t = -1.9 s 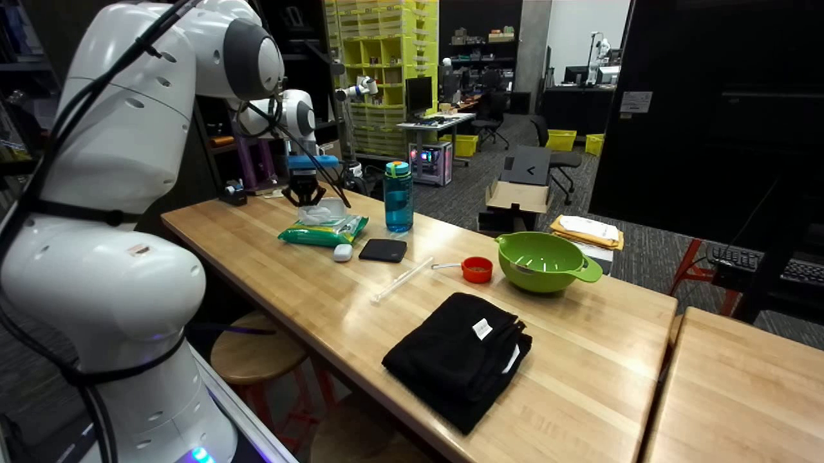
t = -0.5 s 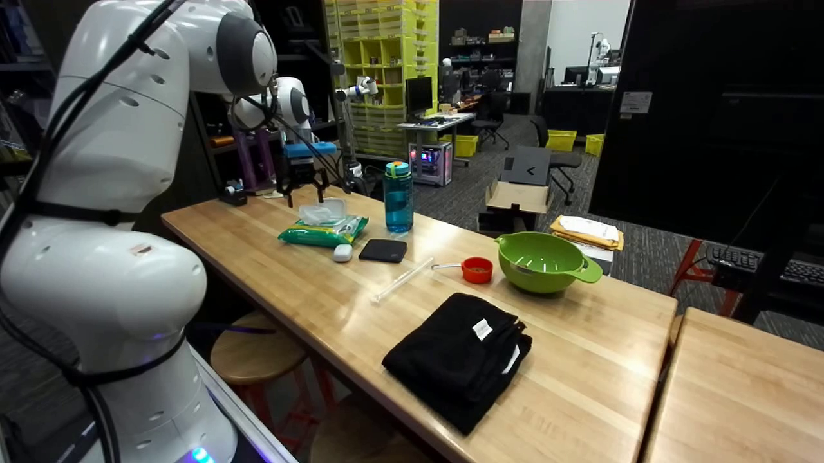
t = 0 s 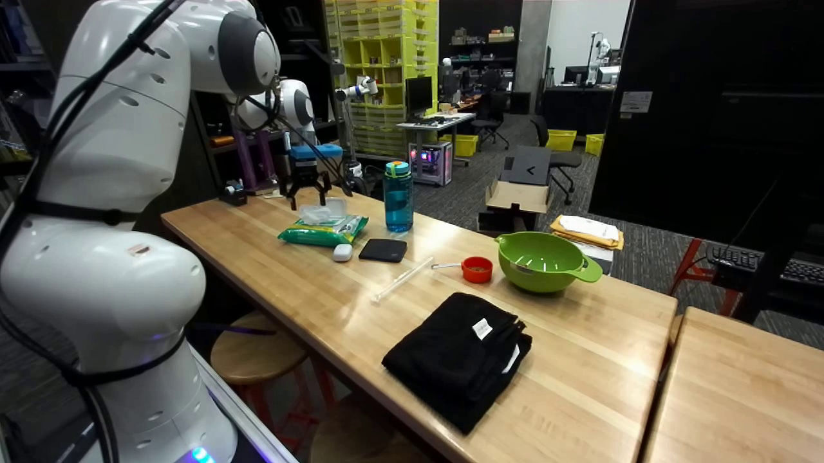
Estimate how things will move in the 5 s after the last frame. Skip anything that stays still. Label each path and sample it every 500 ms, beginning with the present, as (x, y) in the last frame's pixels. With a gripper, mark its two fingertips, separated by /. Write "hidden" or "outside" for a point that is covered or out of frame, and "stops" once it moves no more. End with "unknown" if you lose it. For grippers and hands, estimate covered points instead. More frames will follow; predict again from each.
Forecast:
gripper: (323, 205)/(297, 209) (320, 212)/(300, 215) (313, 216)/(309, 217) (311, 216)/(311, 216) (310, 210)/(310, 210) (312, 206)/(307, 207) (315, 202)/(298, 206) (316, 203)/(296, 210) (312, 208)/(293, 214) (306, 217)/(295, 220) (301, 217)/(300, 217)

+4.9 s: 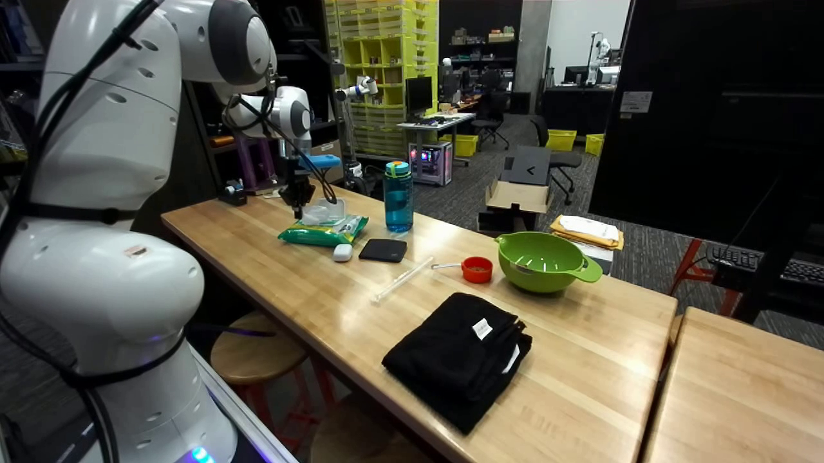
white wet wipe: (315, 216) (317, 213) (317, 210) (318, 207) (318, 204) (318, 199) (318, 195) (318, 189) (316, 183) (315, 177) (310, 172)
gripper: (301, 217)/(300, 218) (301, 214)/(300, 214) (304, 210)/(304, 210) (309, 199)/(309, 200) (309, 192)/(309, 192) (311, 184)/(310, 184) (309, 174)/(309, 174) (307, 164)/(307, 165) (305, 154)/(305, 154) (302, 144)/(302, 144) (300, 136)/(299, 136)

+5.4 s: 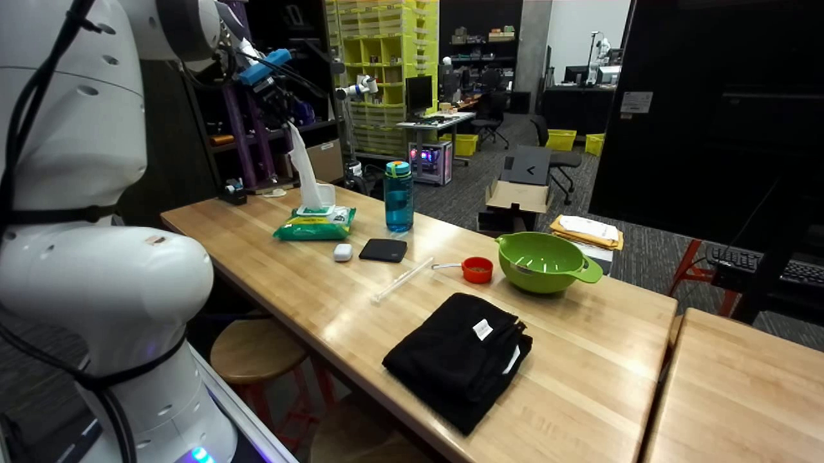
white wet wipe: (305, 167) (304, 163) (302, 158) (301, 154) (299, 149) (295, 142) (290, 135) (273, 133) (275, 131) (277, 142) (284, 158)
gripper: (297, 131)/(296, 132) (296, 127)/(295, 128) (295, 117)/(295, 117) (292, 107)/(292, 107) (287, 98)/(287, 99) (280, 91)/(280, 91) (273, 83)/(272, 83) (267, 76)/(267, 76) (268, 73)/(268, 73) (276, 82)/(275, 83) (288, 107)/(288, 108)

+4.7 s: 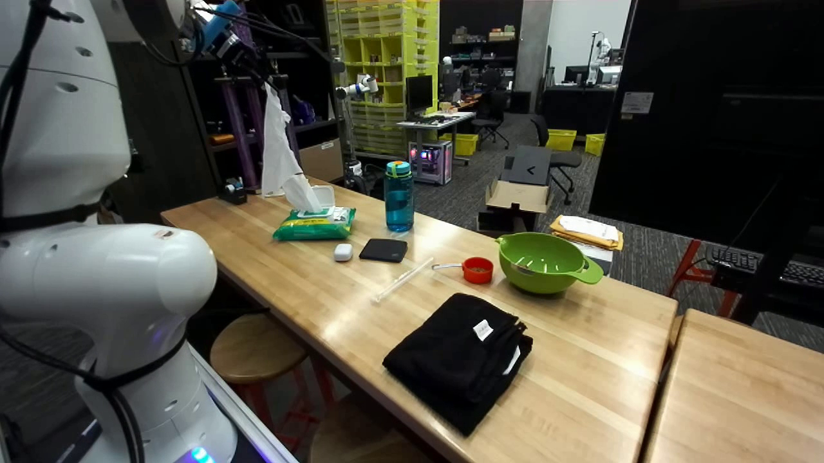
white wet wipe: (277, 149) (288, 162) (283, 174) (281, 190) (279, 210) (278, 212) (283, 224) (294, 241) (302, 250) (304, 258) (302, 261)
gripper: (279, 92)/(279, 92) (291, 112)/(290, 113) (288, 134)/(288, 134) (288, 159)/(288, 159) (288, 182)/(287, 182) (282, 183)/(282, 183) (297, 194)/(296, 194) (316, 201)/(315, 201) (318, 204)/(318, 204) (320, 217)/(320, 217) (310, 228)/(310, 228)

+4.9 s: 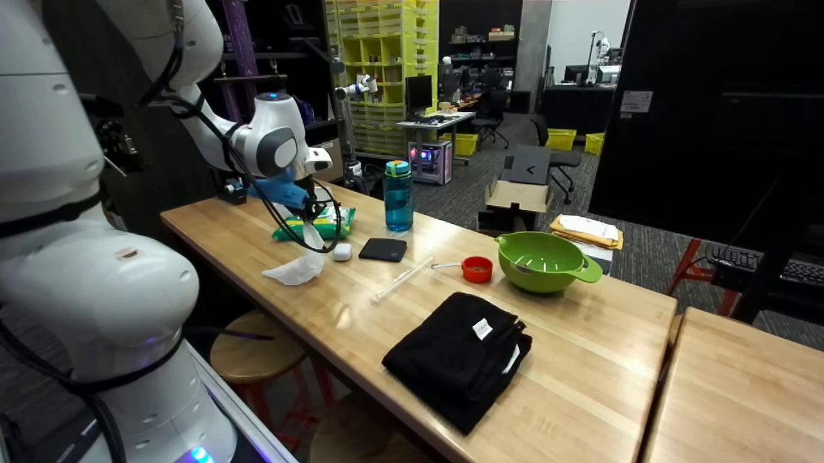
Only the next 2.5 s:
gripper: (312, 227)/(311, 227) (302, 232)/(300, 231) (306, 232)/(289, 229) (308, 216)/(279, 211) (322, 219)/(296, 210) (332, 223)/(309, 212)

